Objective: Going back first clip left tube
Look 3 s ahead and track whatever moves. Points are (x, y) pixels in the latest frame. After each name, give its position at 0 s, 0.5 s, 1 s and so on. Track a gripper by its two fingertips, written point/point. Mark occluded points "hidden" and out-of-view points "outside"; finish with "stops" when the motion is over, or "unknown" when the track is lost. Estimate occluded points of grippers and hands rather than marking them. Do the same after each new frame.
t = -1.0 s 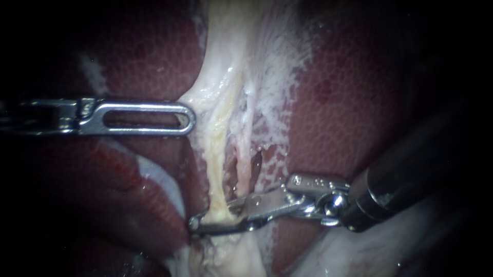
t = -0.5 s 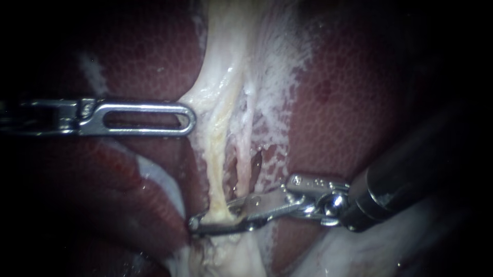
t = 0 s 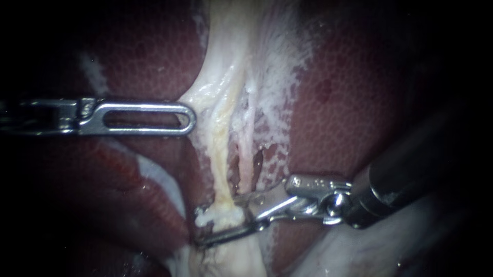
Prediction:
left gripper: (196, 119)/(192, 121) (196, 119)/(192, 122) (196, 120)/(192, 122) (195, 120)/(191, 122) (196, 120)/(192, 122) (197, 122)/(193, 124) (203, 127)/(199, 129)
right gripper: (197, 211)/(198, 244) (195, 201)/(198, 243) (206, 191)/(211, 237) (250, 167)/(257, 217) (288, 149)/(298, 202) (301, 134)/(311, 189) (303, 135)/(312, 190)

